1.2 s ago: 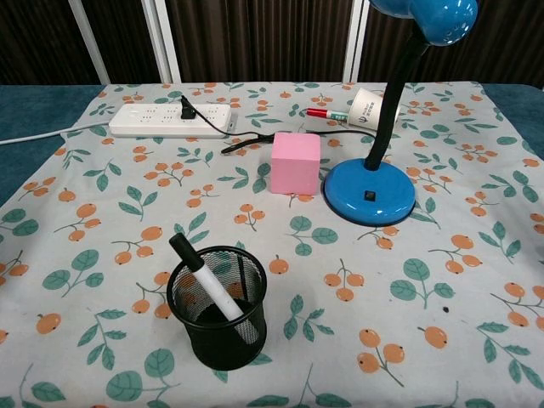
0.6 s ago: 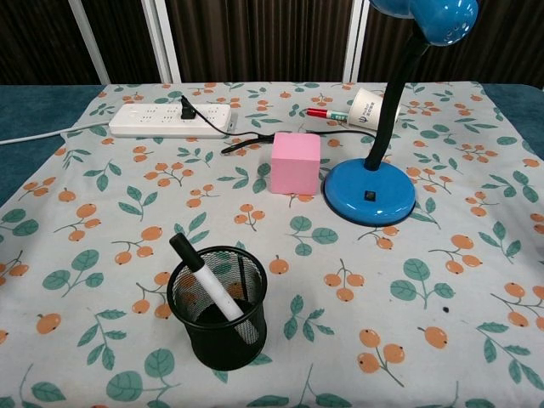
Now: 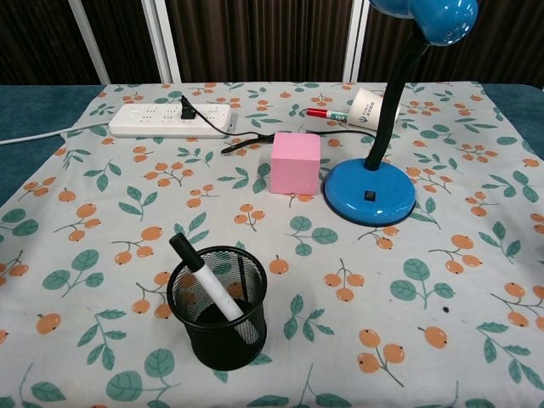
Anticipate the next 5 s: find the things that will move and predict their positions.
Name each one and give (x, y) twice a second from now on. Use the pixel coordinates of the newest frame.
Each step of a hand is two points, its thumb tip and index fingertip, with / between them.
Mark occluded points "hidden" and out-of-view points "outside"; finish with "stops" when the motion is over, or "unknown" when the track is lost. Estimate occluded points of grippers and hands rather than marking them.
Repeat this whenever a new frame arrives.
right robot hand: outside (542, 209)/(501, 153) (457, 228)/(411, 176) (423, 232)/(383, 185) (416, 235)/(377, 191) (411, 237)/(371, 192) (407, 239)/(367, 192) (409, 236)/(368, 192) (439, 216)/(398, 162) (483, 189)/(443, 119) outside

